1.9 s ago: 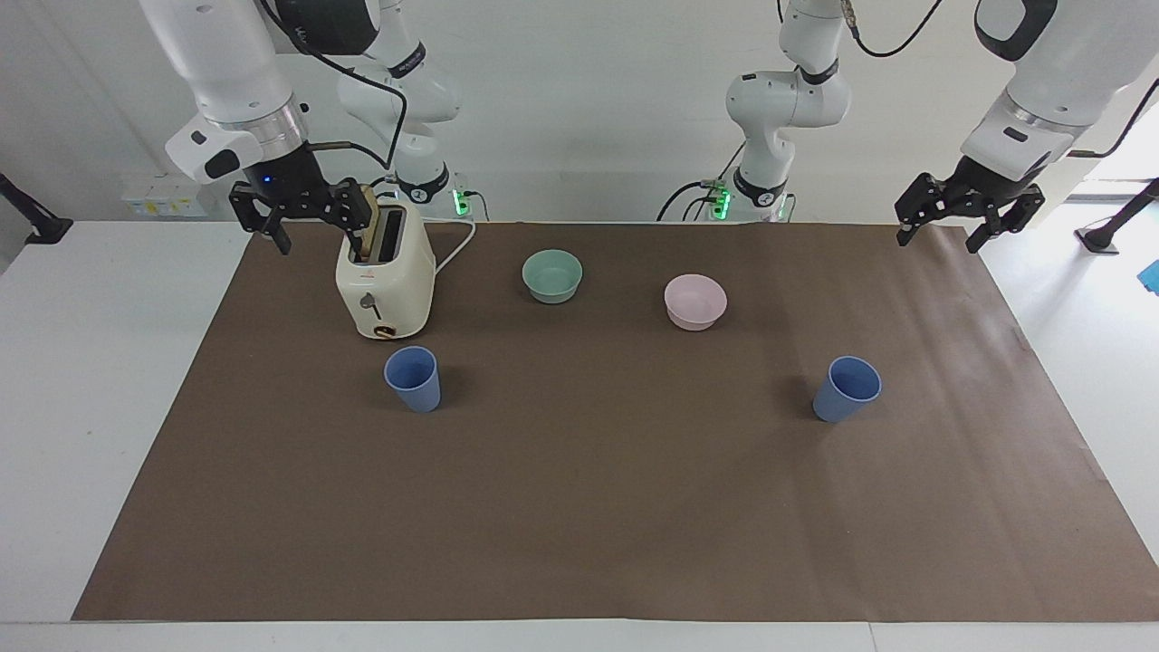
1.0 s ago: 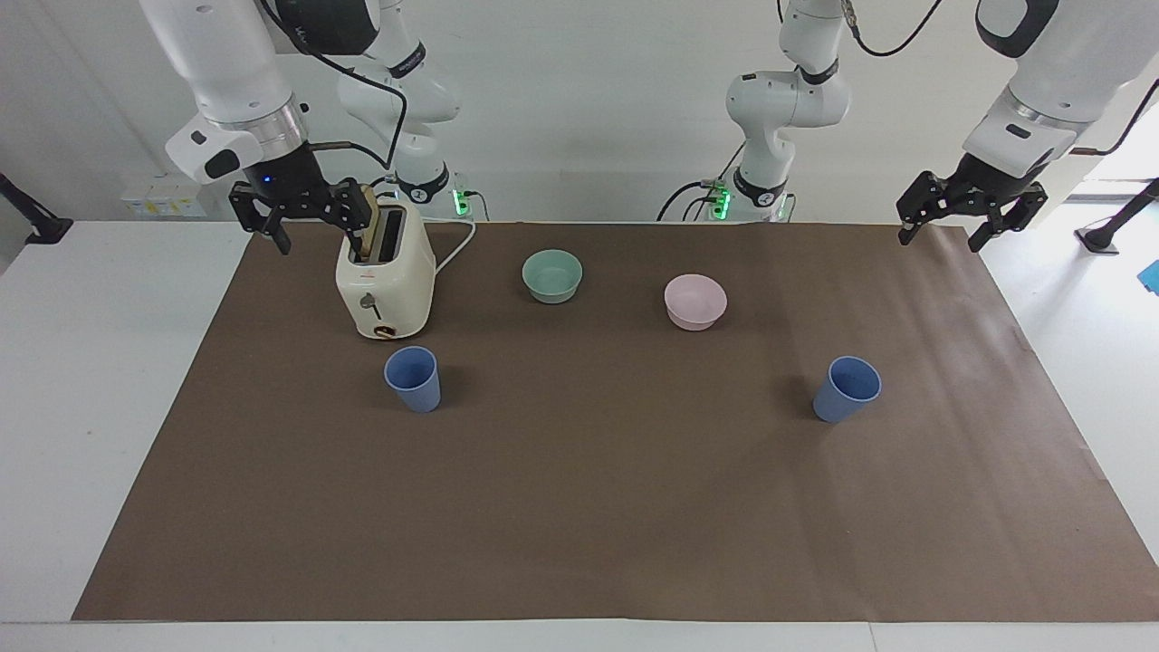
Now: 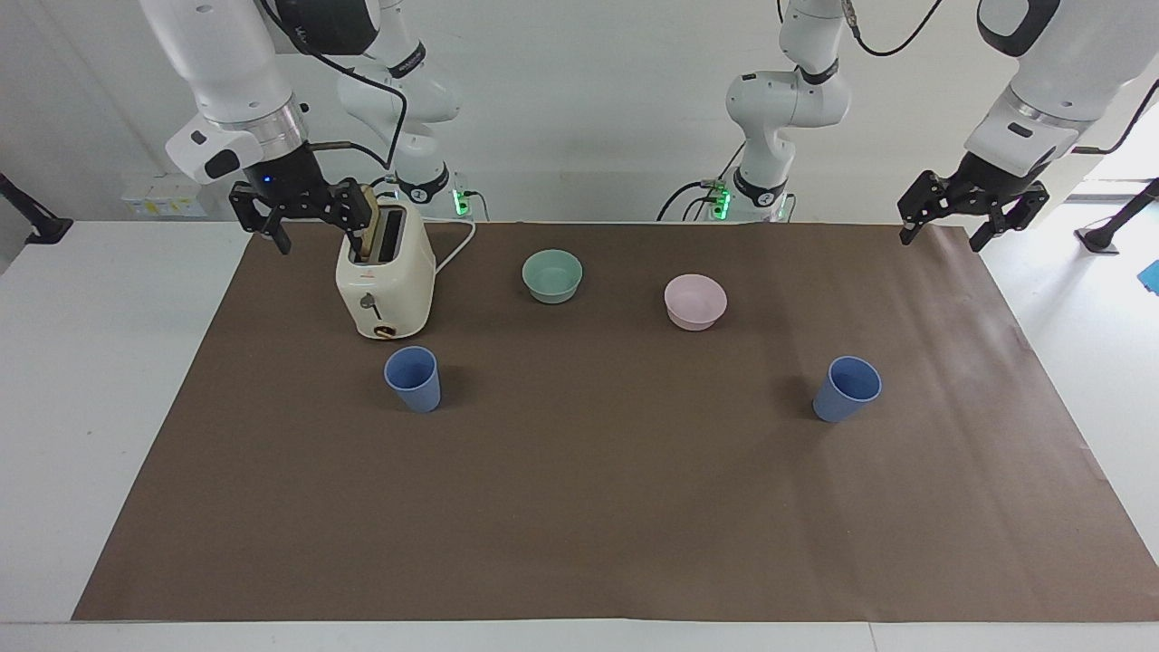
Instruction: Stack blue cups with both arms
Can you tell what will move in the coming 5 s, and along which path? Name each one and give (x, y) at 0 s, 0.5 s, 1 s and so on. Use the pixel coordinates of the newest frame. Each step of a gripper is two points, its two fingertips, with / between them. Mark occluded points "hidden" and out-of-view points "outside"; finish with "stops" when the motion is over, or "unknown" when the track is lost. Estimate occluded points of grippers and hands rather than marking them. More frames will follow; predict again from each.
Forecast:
robot's left gripper: (910, 239)/(976, 244) (912, 239)/(978, 244) (912, 239)/(978, 244) (911, 239)/(977, 244) (909, 239)/(975, 244) (908, 240)/(973, 246) (909, 242)/(976, 248) (906, 246)/(971, 252) (896, 261)/(959, 267) (889, 299)/(949, 304) (870, 340)/(927, 345)

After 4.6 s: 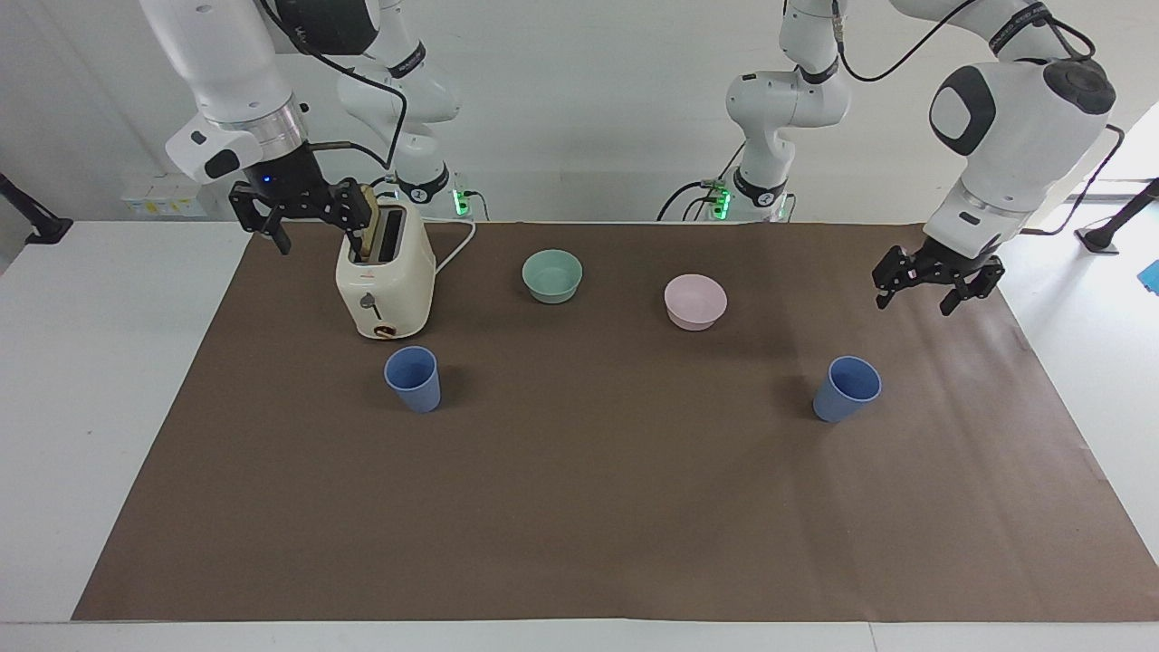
blue cup: (846, 389) (846, 389) (846, 389) (846, 389) (843, 387) (822, 381) (726, 371) (641, 362) stops
robot's left gripper: (886, 307)/(945, 312) (868, 348)/(923, 352) (860, 382)/(907, 385) (862, 390)/(889, 391) (868, 386)/(871, 386) (809, 377)/(812, 377) (705, 364)/(707, 364) (658, 361)/(660, 361) (644, 358)/(657, 358) (635, 353)/(676, 354) (711, 314)/(765, 316)
robot's right gripper: (289, 249)/(356, 248) (289, 249)/(356, 248) (289, 249)/(356, 248) (289, 249)/(356, 248) (289, 249)/(356, 248) (289, 249)/(356, 248) (289, 249)/(356, 248) (290, 249)/(356, 248) (291, 251)/(356, 249) (297, 275)/(362, 273) (335, 337)/(392, 334)

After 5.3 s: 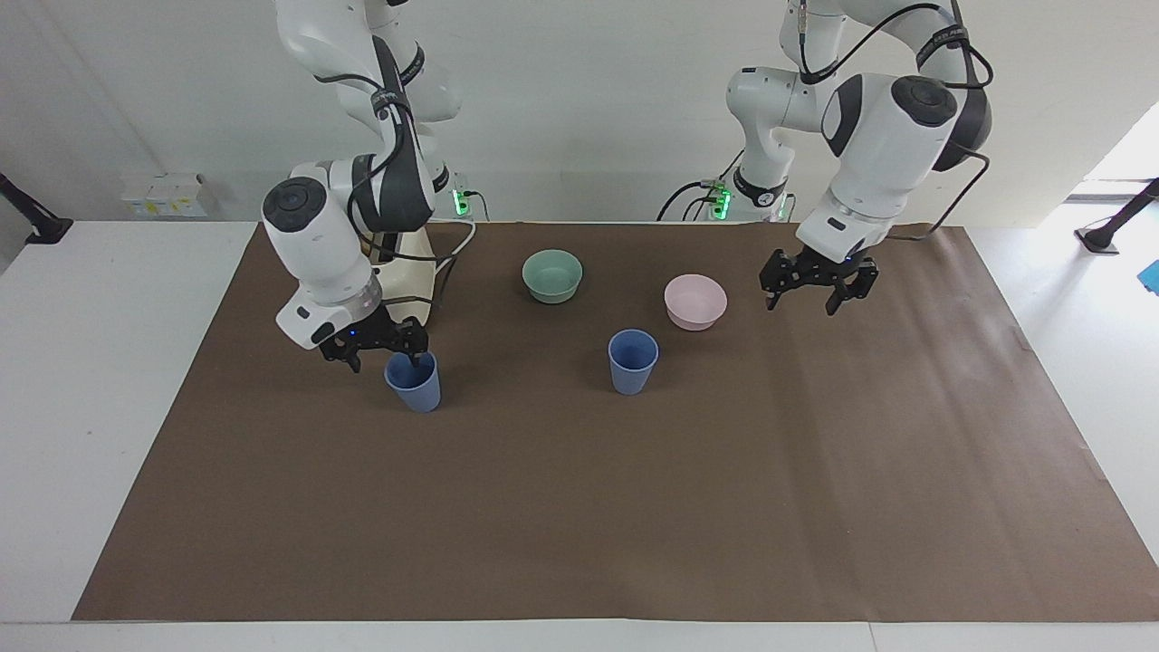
blue cup: (413, 379) (413, 379) (417, 380) (440, 366) (476, 348) (592, 321) (640, 328) (641, 334) (639, 339) (639, 342) (632, 353)
robot's left gripper: (771, 307)/(826, 311) (854, 278)/(914, 283) (889, 257)/(953, 263) stops
robot's right gripper: (357, 363)/(412, 359) (367, 383)/(415, 379) (391, 386)/(400, 385) (415, 373)/(417, 372) (489, 342)/(492, 342) (564, 322)/(567, 322) (615, 325)/(618, 325) (617, 332)/(620, 332) (615, 337)/(617, 337) (613, 348)/(616, 348) (600, 349)/(622, 349)

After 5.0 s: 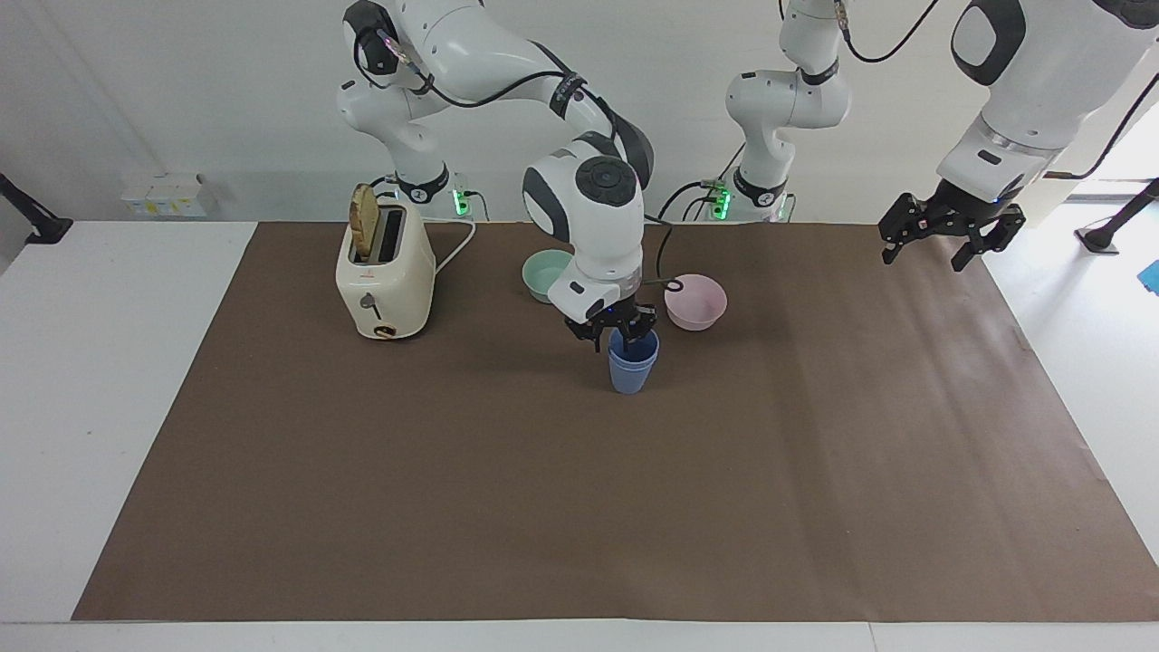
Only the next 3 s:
robot's right gripper: (599, 349)/(622, 349) (550, 333)/(607, 337) (461, 300)/(524, 301) (377, 257)/(445, 256) (323, 241)/(393, 241) (288, 242)/(357, 242) (275, 246)/(342, 248)

